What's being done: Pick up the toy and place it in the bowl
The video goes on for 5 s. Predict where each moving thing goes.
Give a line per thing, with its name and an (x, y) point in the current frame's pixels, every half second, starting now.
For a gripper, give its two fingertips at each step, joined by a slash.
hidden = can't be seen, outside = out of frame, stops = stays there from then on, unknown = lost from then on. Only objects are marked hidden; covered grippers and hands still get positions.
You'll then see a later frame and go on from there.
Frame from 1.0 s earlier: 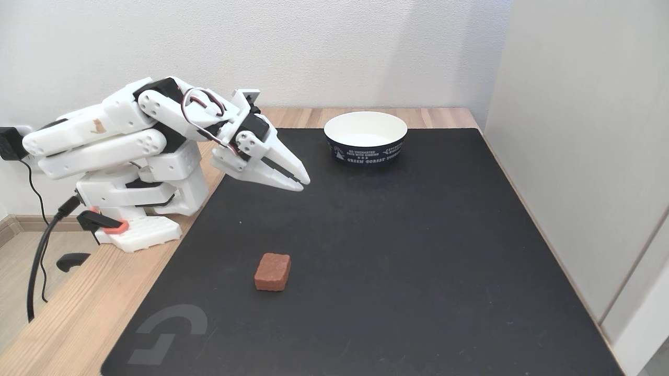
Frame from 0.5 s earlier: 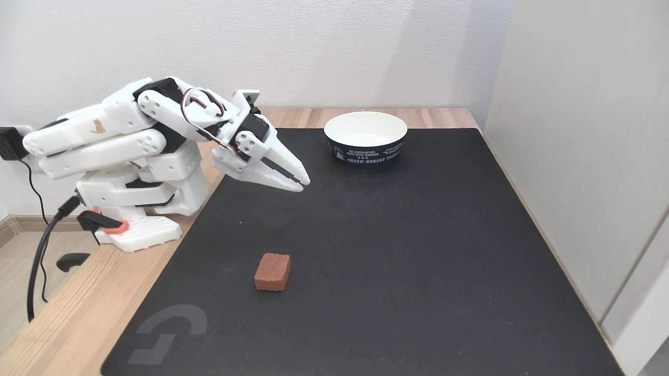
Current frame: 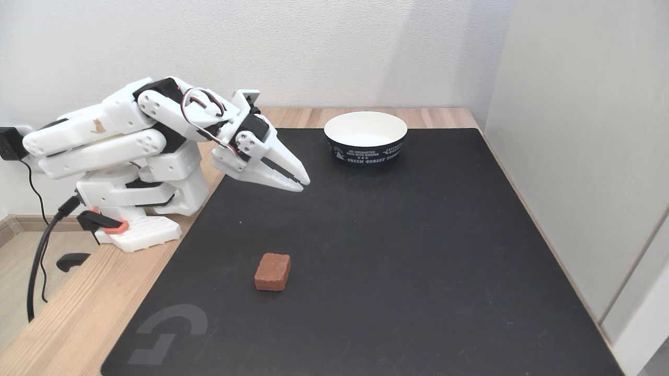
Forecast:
brown toy block: (273, 272) (273, 272) (273, 272) (273, 272) (273, 272) (273, 272) (273, 272) (273, 272) (273, 272) (272, 273) (320, 209)
gripper: (303, 189)/(303, 189) (304, 189)/(306, 187) (303, 188)/(332, 155) (277, 137)/(321, 98) (247, 238)/(303, 254) (242, 236)/(302, 246) (229, 245)/(288, 260) (240, 261)/(299, 273) (238, 273)/(293, 288) (244, 277)/(253, 279) (294, 252)/(300, 253)

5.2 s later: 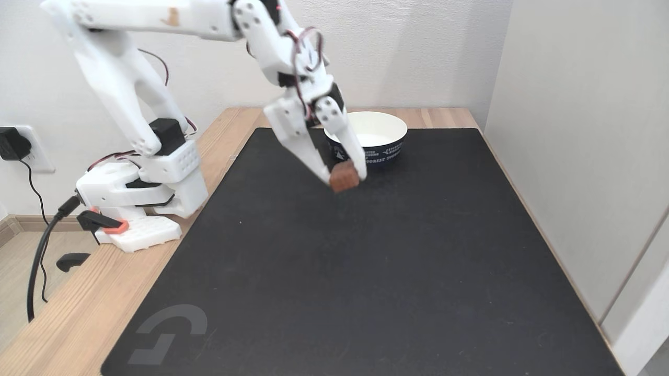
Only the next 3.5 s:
brown toy block: (344, 176) (363, 110) (372, 109) (371, 115) (375, 127) (383, 139) stops
gripper: (333, 186)/(338, 184) (364, 109)/(366, 106) (374, 111)/(377, 108) (367, 123)/(371, 120) (373, 116)/(382, 109) (333, 167)/(333, 166) (302, 192)/(302, 192) (302, 192)/(302, 192)

